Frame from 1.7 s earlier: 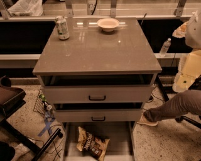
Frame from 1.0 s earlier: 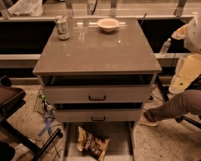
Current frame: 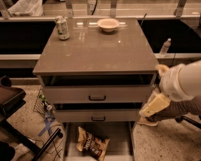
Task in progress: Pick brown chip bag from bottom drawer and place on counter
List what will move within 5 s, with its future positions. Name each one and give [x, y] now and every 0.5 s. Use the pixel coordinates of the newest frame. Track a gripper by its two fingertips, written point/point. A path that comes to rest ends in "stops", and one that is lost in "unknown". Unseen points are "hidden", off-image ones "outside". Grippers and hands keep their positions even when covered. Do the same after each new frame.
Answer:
robot gripper: [141, 114]/[156, 67] [134, 124]/[149, 82] [130, 127]/[145, 89] [127, 130]/[142, 94] [121, 138]/[137, 108] [116, 141]/[133, 114] [111, 145]/[129, 121] [105, 146]/[121, 122] [97, 144]/[112, 122] [94, 140]/[106, 122] [96, 137]/[102, 126]

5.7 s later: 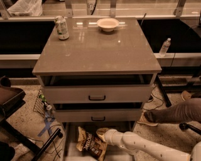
robot gripper: [98, 134]/[97, 131] [96, 136]/[96, 132] [95, 136]/[96, 132] [91, 142]/[98, 129] [89, 149]/[99, 128] [87, 155]/[99, 129] [85, 154]/[95, 132] [86, 149]/[92, 137] [87, 146]/[90, 140] stops

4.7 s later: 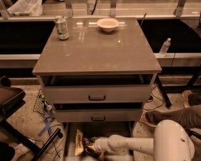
brown chip bag: [91, 146] [90, 144] [91, 141] [97, 135] [106, 122] [114, 118] [117, 116] [118, 103] [122, 84] [126, 62] [128, 37]
robot gripper: [87, 146]/[90, 140] [88, 144]/[91, 137] [91, 141]/[94, 134] [96, 134]/[99, 128] [106, 120]/[110, 113] [114, 116]/[118, 110] [117, 114]/[121, 108] [119, 101]/[123, 95] [124, 82]/[128, 76] [128, 58]/[133, 51] [130, 31]/[135, 25]

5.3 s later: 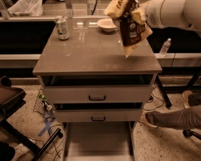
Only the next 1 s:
robot gripper: [132, 13]/[137, 7] [131, 17]/[136, 11] [130, 17]/[135, 12]

